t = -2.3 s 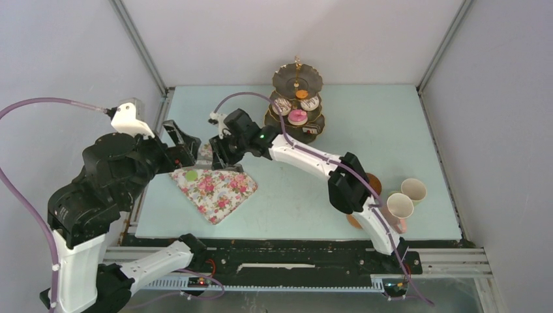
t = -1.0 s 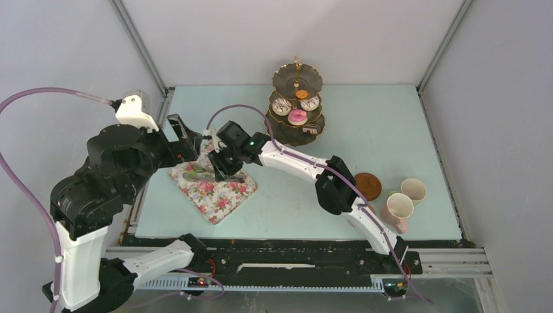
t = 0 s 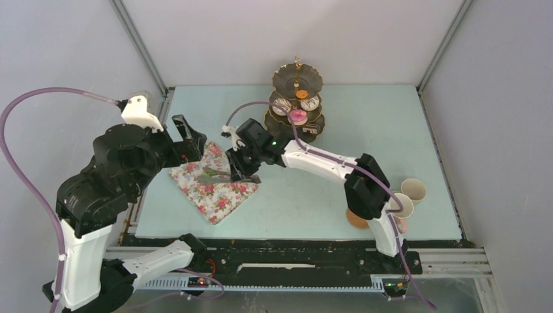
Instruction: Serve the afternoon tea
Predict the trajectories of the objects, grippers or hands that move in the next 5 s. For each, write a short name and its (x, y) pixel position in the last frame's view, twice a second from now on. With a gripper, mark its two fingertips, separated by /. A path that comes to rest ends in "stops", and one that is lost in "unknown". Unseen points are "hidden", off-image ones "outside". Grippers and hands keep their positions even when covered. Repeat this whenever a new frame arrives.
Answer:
green macaron: (206, 176) (226, 149) (260, 96) (287, 74) (284, 80) (284, 83) stops
metal tongs: (227, 178) (250, 158) (284, 116) (307, 98) (304, 99) (302, 99) (300, 98) (293, 149) (296, 184) (288, 195) (285, 201)
robot's left gripper: (175, 139)/(206, 134) (178, 136)/(210, 132) (179, 136)/(210, 132) (177, 136)/(209, 132) (179, 136)/(210, 132) (178, 136)/(210, 132) (179, 136)/(211, 132) (185, 135)/(216, 132) (205, 139)/(234, 134) (214, 160)/(239, 154) (214, 172)/(236, 168)
robot's right gripper: (232, 180)/(237, 177) (254, 162)/(258, 160) (293, 117)/(298, 116) (310, 99)/(316, 99) (306, 104)/(312, 105) (304, 105)/(313, 105) (302, 104)/(311, 104) (298, 156)/(305, 152) (303, 200)/(311, 195) (289, 201)/(298, 198) (282, 210)/(291, 209)

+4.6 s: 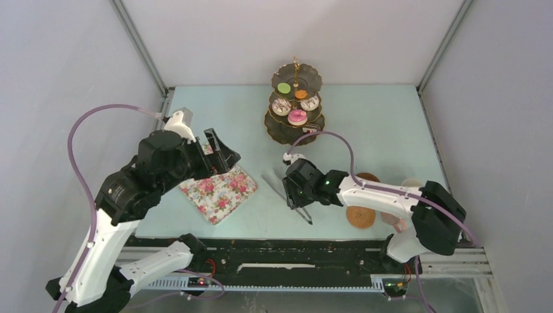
metal tongs: (287, 195) (285, 201) (252, 183) (229, 185) (220, 185) stops
dark brown coaster: (365, 186) (365, 186) (365, 186) (365, 186) (365, 186) (365, 186) (365, 186) (365, 187) (362, 178) (358, 165) (356, 156)
robot's left gripper: (214, 161)/(239, 155) (213, 173)/(235, 169) (198, 177)/(220, 175) (183, 179)/(207, 179) (174, 178)/(199, 178) (194, 173)/(218, 174) (198, 160)/(224, 161) (198, 151)/(226, 153) (195, 146)/(225, 148) stops
robot's right gripper: (288, 203)/(297, 200) (282, 211)/(290, 209) (247, 192)/(254, 190) (222, 194)/(229, 191) (219, 191)/(240, 184) (290, 192)/(315, 191) (350, 178)/(373, 189) (347, 177)/(369, 187) (340, 168)/(359, 179) (335, 143)/(353, 152) (351, 120)/(373, 130)

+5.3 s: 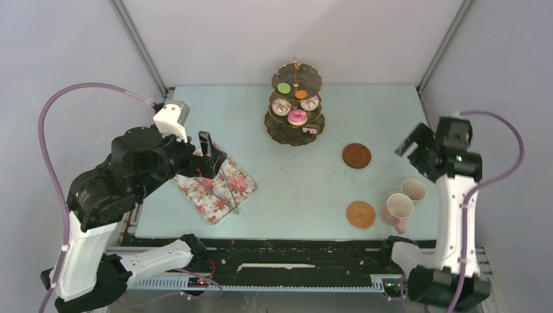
green mug: (411, 191) (411, 191) (411, 191) (409, 187) (401, 162) (373, 141) (357, 144) stops
robot's right gripper: (398, 152)/(419, 170) (416, 191)/(427, 210) (414, 196)/(423, 211) (418, 197)/(419, 198) (414, 166)/(414, 167) (386, 142)/(386, 143) (369, 146)/(370, 146) (370, 146)/(371, 147) (369, 147)/(372, 149) (369, 138)/(386, 145) (343, 203)/(350, 204)

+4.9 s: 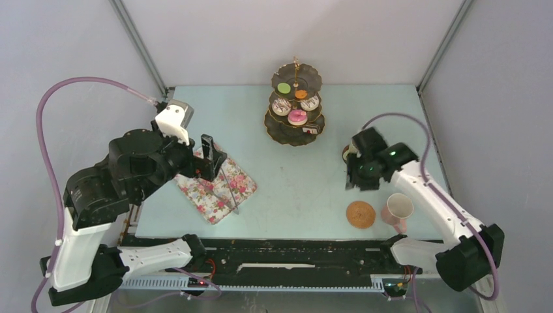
light brown coaster: (360, 214) (360, 214) (360, 214) (318, 179) (309, 171) (307, 169) (314, 174) stops
robot's left gripper: (197, 142)/(228, 153) (203, 144)/(233, 156) (202, 144)/(231, 156) (198, 144)/(228, 155) (198, 144)/(228, 155) (200, 145)/(230, 156) (199, 145)/(229, 156) (200, 145)/(230, 156) (203, 145)/(232, 157) (204, 146)/(234, 158) (210, 147)/(239, 160)
robot's right gripper: (347, 187)/(359, 189) (348, 214)/(352, 214) (352, 215)/(357, 215) (314, 182)/(318, 182) (309, 168)/(314, 168) (306, 172)/(310, 172) (314, 177)/(320, 177) (329, 163)/(349, 167) (380, 188)/(403, 206) (397, 194)/(416, 217) (392, 197)/(405, 221)

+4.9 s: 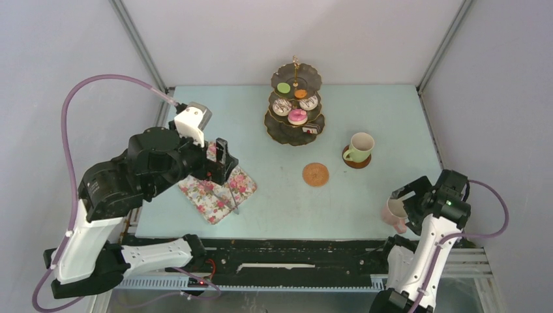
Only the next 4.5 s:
pink mug: (397, 211) (397, 211) (395, 210) (378, 197) (324, 155) (319, 160) (319, 164) stops
robot's left gripper: (210, 147)/(239, 159) (209, 148)/(238, 160) (208, 149)/(237, 161) (203, 147)/(233, 160) (201, 144)/(231, 158) (195, 143)/(227, 156) (199, 141)/(230, 155) (200, 140)/(231, 153) (190, 148)/(219, 153) (150, 130)/(176, 126)
robot's right gripper: (393, 197)/(406, 221) (398, 207)/(406, 222) (399, 214)/(402, 219) (384, 204)/(386, 205) (331, 158)/(333, 158) (326, 162)/(328, 162) (328, 167)/(329, 167) (322, 167)/(334, 169) (339, 143)/(363, 150) (413, 154)/(439, 157)

